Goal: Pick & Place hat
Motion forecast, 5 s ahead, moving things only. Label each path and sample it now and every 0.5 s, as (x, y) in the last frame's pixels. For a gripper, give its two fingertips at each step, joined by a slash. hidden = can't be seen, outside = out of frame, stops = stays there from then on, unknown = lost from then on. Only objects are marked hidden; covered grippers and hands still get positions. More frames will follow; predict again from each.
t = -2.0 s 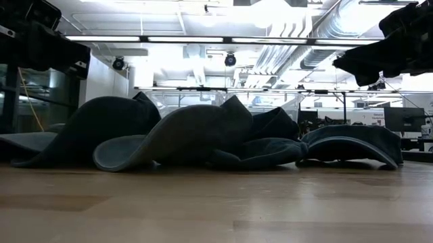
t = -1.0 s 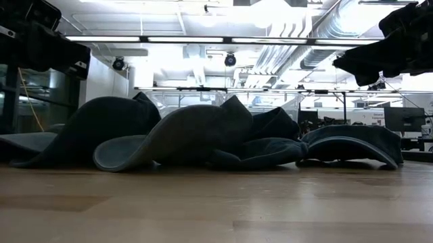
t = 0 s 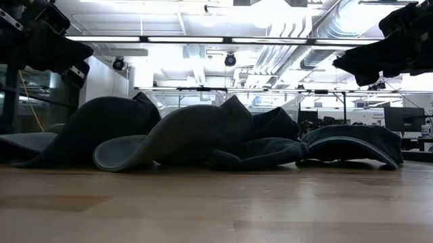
robot's left gripper: (90, 52)/(90, 52) (102, 58)/(102, 58) (113, 70)/(111, 64) (105, 62)/(112, 49) (81, 61)/(95, 58) (63, 83)/(83, 83) (72, 105)/(94, 105) (75, 116)/(95, 116) (66, 130)/(86, 131) (69, 135)/(85, 134) (75, 134)/(76, 134)

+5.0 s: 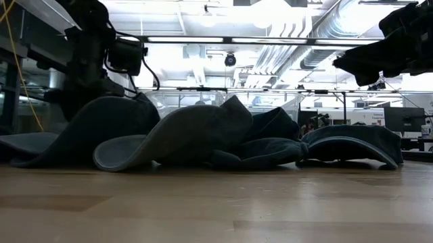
gray baseball cap: (58, 140) (68, 123) (78, 107) (94, 89) (133, 63) (161, 43) (175, 21) (182, 12) (194, 13) (196, 11) (194, 10)
robot's left gripper: (75, 134)/(76, 134) (70, 121)/(70, 121) (82, 98)/(82, 98) (98, 77)/(98, 77) (138, 51)/(138, 51) (165, 28)/(165, 28) outside outside outside outside outside
robot's right gripper: (347, 53)/(335, 61) (347, 53)/(335, 61) (347, 53)/(335, 61) (347, 53)/(335, 61) (347, 53)/(335, 61) (347, 53)/(335, 61) (349, 24)/(337, 34) (344, 12)/(335, 22) (315, 28)/(315, 35) (280, 42)/(277, 48) (230, 28)/(232, 32)

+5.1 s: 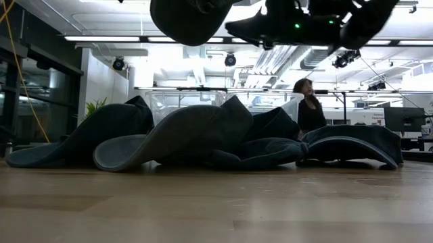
gray baseball cap: (194, 9) (191, 9) (189, 9) (187, 9) (190, 18) (193, 26) (200, 38) (204, 61) (194, 85) (194, 94) (194, 108)
robot's left gripper: outside outside outside outside outside outside (173, 9)/(175, 1) (162, 9)/(163, 1) (146, 18)/(147, 10) (145, 27)/(147, 19) (145, 27)/(147, 19)
robot's right gripper: (225, 24)/(228, 28) (218, 8)/(219, 14) (216, 9)/(217, 13) (217, 13)/(217, 13) (217, 22)/(217, 22) (218, 35)/(218, 35) (223, 52)/(223, 52) (223, 76)/(223, 76) (217, 94)/(217, 94) (218, 95)/(219, 95) (217, 95)/(221, 96)

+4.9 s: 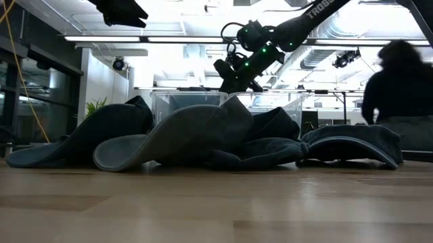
gray baseball cap: (177, 136) (177, 136) (177, 136) (177, 136) (177, 136) (177, 136) (177, 136) (177, 136) (177, 136) (179, 137) (183, 129)
robot's left gripper: (145, 27)/(147, 19) (145, 28)/(147, 19) (141, 31)/(141, 18) (136, 47)/(134, 31) (131, 51)/(131, 36) (136, 42)/(136, 23) (139, 55)/(142, 39) (145, 55)/(148, 40) stops
robot's right gripper: (217, 95)/(221, 97) (222, 80)/(225, 82) (235, 53)/(236, 56) (245, 74)/(244, 74) (260, 85)/(255, 83) (259, 96)/(249, 92) (245, 108)/(234, 102) (236, 116)/(225, 111) (231, 111)/(225, 109) (229, 111)/(229, 111) (228, 94)/(228, 94)

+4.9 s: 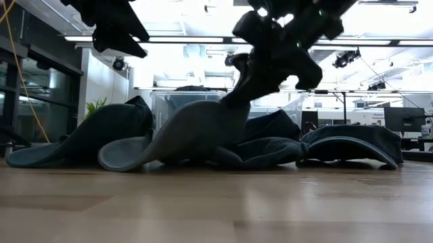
gray baseball cap: (180, 134) (192, 114) (198, 84) (200, 58) (195, 42) (192, 35) (187, 28) (183, 26) (176, 19) (177, 11) (179, 5)
robot's left gripper: (145, 55)/(148, 40) (147, 53)/(154, 41) (147, 41)/(157, 30) (137, 33)/(151, 24) (139, 49)/(154, 43) (153, 50)/(160, 38) (155, 47)/(154, 31) (161, 51)/(159, 34) (160, 41)/(154, 20) (164, 36)/(156, 14) (166, 40)/(160, 19)
robot's right gripper: (229, 104)/(228, 104) (224, 62)/(224, 62) (214, 21)/(214, 21) (212, 1)/(212, 1) outside outside outside outside outside outside outside

